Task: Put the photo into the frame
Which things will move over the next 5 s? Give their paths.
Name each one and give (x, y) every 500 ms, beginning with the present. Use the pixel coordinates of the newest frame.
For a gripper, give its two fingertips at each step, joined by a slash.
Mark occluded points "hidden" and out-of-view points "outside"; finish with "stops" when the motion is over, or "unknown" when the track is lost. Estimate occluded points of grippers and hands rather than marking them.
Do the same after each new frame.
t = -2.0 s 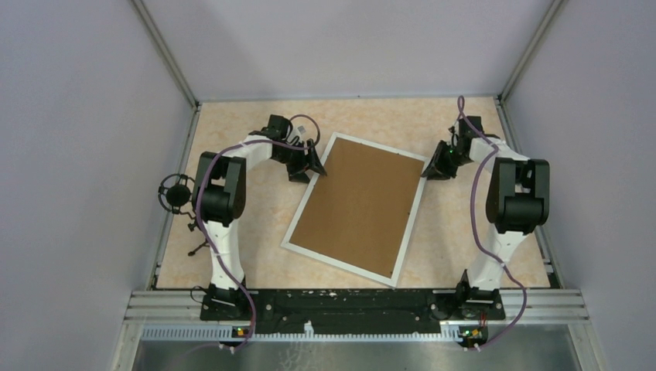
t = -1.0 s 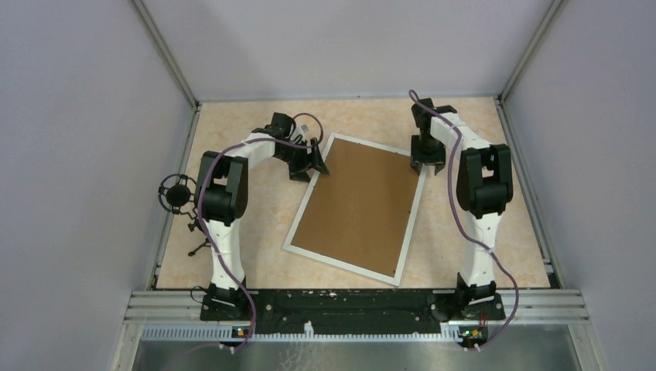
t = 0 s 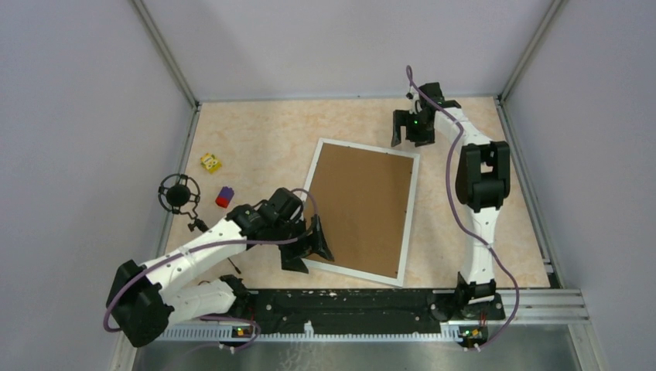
white picture frame with brown backing: (357, 210) (360, 204) (353, 187) stops
robot's left gripper: (309, 270)/(333, 260) (312, 263)/(331, 249) (289, 198)/(311, 186) (286, 184)/(310, 177) (281, 187)/(305, 181) (281, 187)/(305, 181) (282, 185)/(305, 179) (281, 184)/(304, 178) (284, 175)/(307, 166) stops
robot's right gripper: (392, 145)/(414, 146) (392, 151)/(409, 152) (415, 185)/(431, 190) (411, 203)/(425, 207) (423, 211)/(427, 213) (420, 215)/(424, 216) (413, 214)/(418, 216) (403, 210)/(416, 213) (423, 174)/(435, 180) (424, 176)/(429, 179) (422, 177)/(426, 179)

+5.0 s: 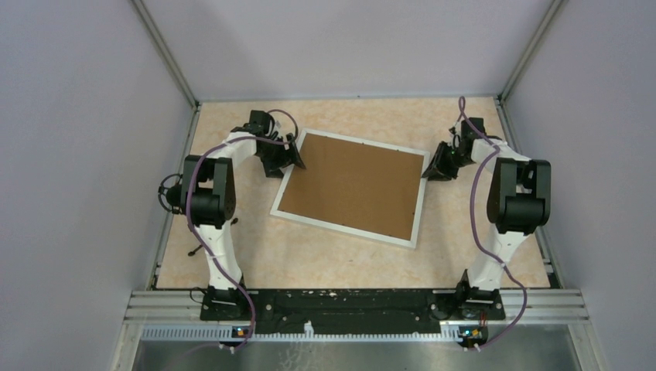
white picture frame with brown backing: (355, 187) (355, 187) (360, 187) (363, 188) (363, 189) (363, 189) (359, 188) (359, 188) (365, 189) (364, 182) (368, 178)
robot's left gripper: (287, 177)/(305, 168) (288, 175)/(306, 166) (289, 175)/(306, 166) (294, 176)/(311, 167) (295, 176)/(312, 167) (295, 176)/(312, 167) (292, 176)/(313, 168) (307, 189)/(331, 189) (325, 259)/(347, 253) (316, 204)/(338, 193) (306, 192)/(327, 186)
robot's right gripper: (422, 177)/(427, 179) (419, 177)/(424, 179) (416, 174)/(426, 179) (425, 177)/(433, 182) (430, 183)/(433, 185) (430, 184)/(433, 186) (425, 179)/(441, 183) (408, 144)/(430, 146) (392, 149)/(409, 152) (411, 185)/(428, 191) (404, 205)/(421, 212)

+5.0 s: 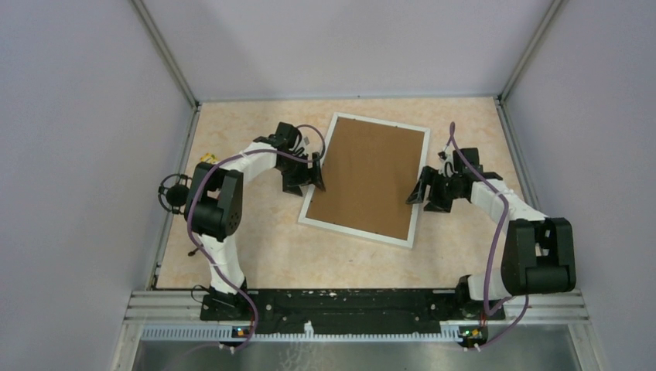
robot's right gripper: (407, 202)/(423, 208) (417, 205)/(426, 208) (415, 210)/(420, 212) (411, 213)/(416, 215) (404, 211)/(415, 213) (399, 202)/(416, 205) (417, 174)/(423, 176) (414, 178)/(418, 180) (413, 178)/(418, 180) (410, 178)/(414, 180) (407, 177)/(417, 177)

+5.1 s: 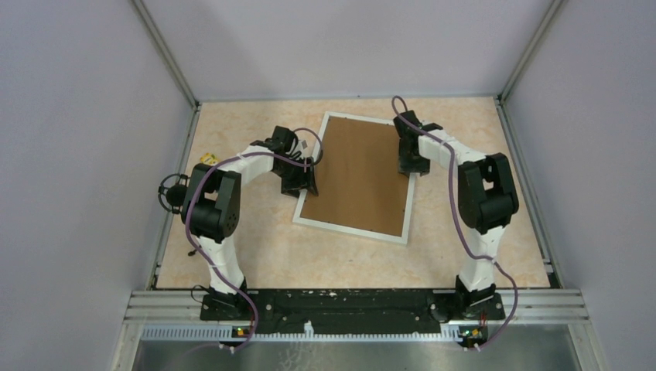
robot's left gripper: (302, 197)/(318, 194) (305, 198)/(320, 195) (305, 198)/(320, 195) (305, 198)/(320, 195) (305, 198)/(320, 195) (305, 198)/(320, 195) (305, 198)/(321, 195) (305, 198)/(321, 195) (295, 187)/(319, 185) (335, 247)/(358, 255) (333, 257)/(357, 262)
robot's right gripper: (406, 175)/(419, 175) (419, 156)/(425, 159) (417, 149)/(421, 151) (418, 146)/(422, 148) (417, 145)/(420, 147) (415, 145)/(419, 147) (412, 145)/(416, 147) (409, 144)/(418, 145) (399, 156)/(417, 156) (401, 157)/(409, 158) (409, 166)/(412, 166)

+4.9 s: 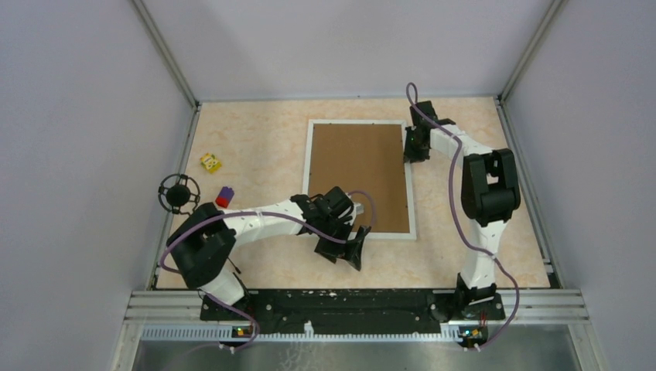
white picture frame with brown backing: (358, 179) (363, 176) (367, 172) (367, 172) (368, 172) (365, 176) (371, 176) (362, 181) stops
robot's left gripper: (337, 261)/(360, 268) (315, 223)/(339, 218) (307, 201)/(330, 196) (305, 205)/(328, 201) (307, 199)/(330, 195) (300, 191)/(322, 187) (300, 194)/(317, 190) (290, 191)/(309, 188) stops
robot's right gripper: (407, 161)/(411, 162) (417, 192)/(419, 192) (416, 169)/(435, 178) (422, 152)/(444, 161) (421, 165)/(443, 174) (412, 184)/(434, 193) (437, 173)/(449, 181) (421, 196)/(433, 202) (430, 191)/(436, 194) stops

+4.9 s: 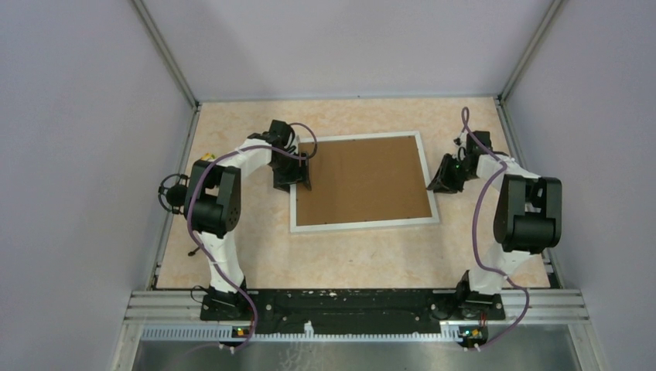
robot's left gripper: (293, 191)/(311, 188) (293, 191)/(311, 188) (294, 192)/(311, 188) (295, 192)/(313, 189) (295, 192)/(313, 189) (295, 192)/(313, 189) (292, 197)/(310, 193) (297, 195)/(314, 191) (295, 190)/(317, 185) (302, 172)/(327, 174) (352, 191)/(373, 211)
robot's right gripper: (428, 188)/(433, 191) (425, 190)/(431, 191) (418, 168)/(432, 173) (423, 138)/(428, 141) (420, 146)/(424, 148) (417, 146)/(422, 147) (403, 139)/(411, 139) (383, 149)/(403, 143) (430, 157)/(451, 164) (428, 205)/(437, 215) (426, 201)/(428, 204)

